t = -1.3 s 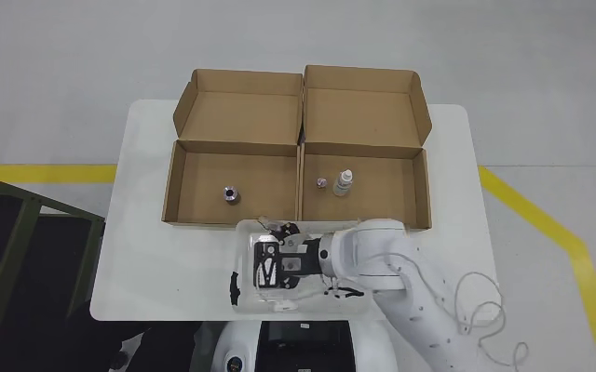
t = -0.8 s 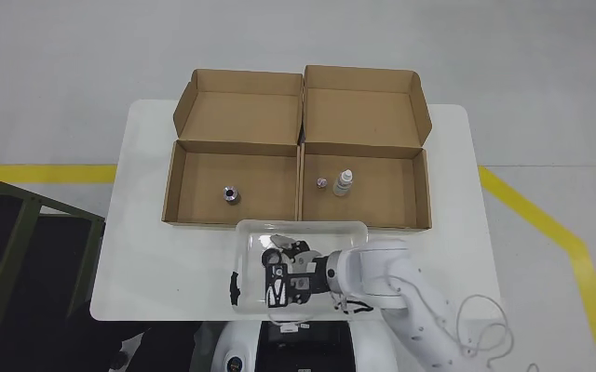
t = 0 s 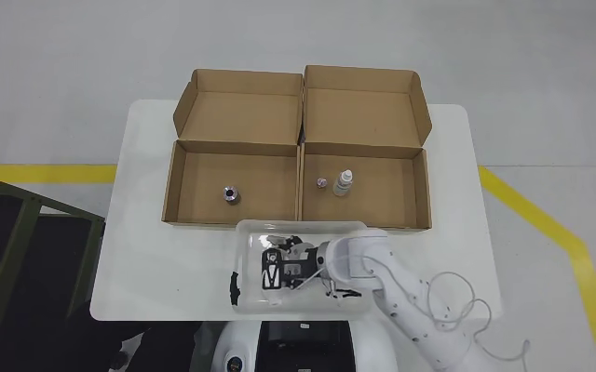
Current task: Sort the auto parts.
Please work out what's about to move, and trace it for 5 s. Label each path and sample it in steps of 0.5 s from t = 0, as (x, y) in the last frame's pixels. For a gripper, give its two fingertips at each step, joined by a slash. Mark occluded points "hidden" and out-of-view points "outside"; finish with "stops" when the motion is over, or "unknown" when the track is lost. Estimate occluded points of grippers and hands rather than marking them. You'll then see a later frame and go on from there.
dark metal cylindrical sleeve: (271, 259) (271, 258) (268, 258) (265, 243) (263, 224) (268, 190) (264, 185) (258, 187) (255, 185) (252, 177) (253, 180)
robot's right gripper: (272, 290)/(272, 237) (267, 276)/(269, 244) (264, 272)/(265, 244) (257, 263)/(262, 230) (254, 244)/(262, 204) (257, 209)/(270, 165) (257, 203)/(273, 154) (246, 208)/(258, 166) (245, 202)/(254, 168) (243, 191)/(251, 163) (248, 190)/(256, 167)

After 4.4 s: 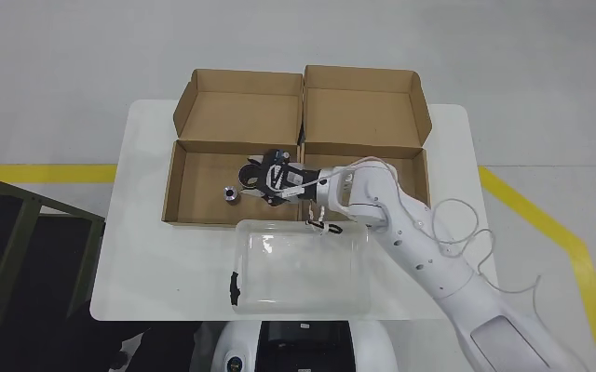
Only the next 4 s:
dark metal cylindrical sleeve: (251, 177) (253, 180) (255, 183) (258, 187) (262, 193) hidden (262, 193) stops
robot's right gripper: (242, 191)/(250, 163) (247, 189)/(256, 165) (247, 194)/(255, 172) (247, 199)/(256, 175) (239, 212)/(255, 159) (232, 217)/(248, 150) (289, 210)/(319, 142) (361, 212)/(405, 158) (409, 224)/(464, 181)

